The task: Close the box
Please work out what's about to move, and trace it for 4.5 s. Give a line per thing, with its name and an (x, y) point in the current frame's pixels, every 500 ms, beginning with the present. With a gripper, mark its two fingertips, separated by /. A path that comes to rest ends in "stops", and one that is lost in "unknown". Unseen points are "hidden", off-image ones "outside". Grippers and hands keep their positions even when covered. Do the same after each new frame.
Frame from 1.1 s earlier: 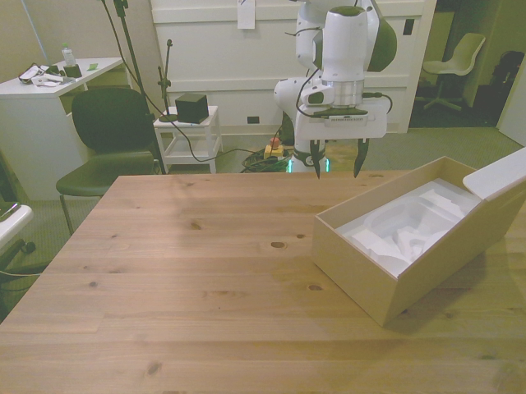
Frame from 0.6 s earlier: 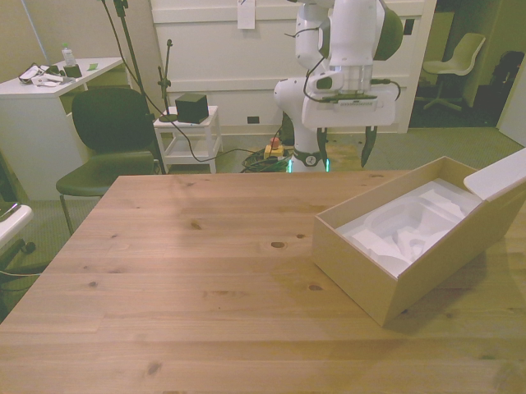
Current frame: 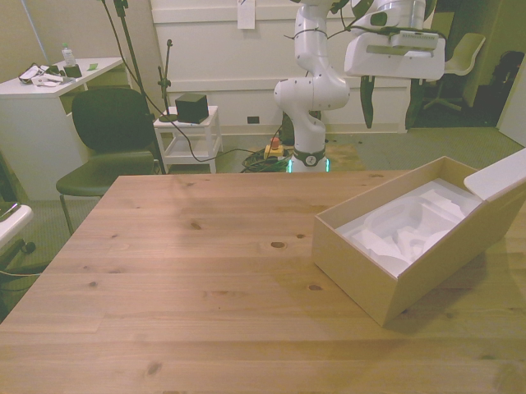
white robot gripper with black fingers: (369, 128)/(408, 129) (404, 111)/(441, 117) (452, 103)/(487, 109) (497, 88)/(511, 96) (524, 80)/(524, 89) outside outside (517, 148)/(524, 151) (473, 113)/(522, 115) (446, 120)/(504, 123)

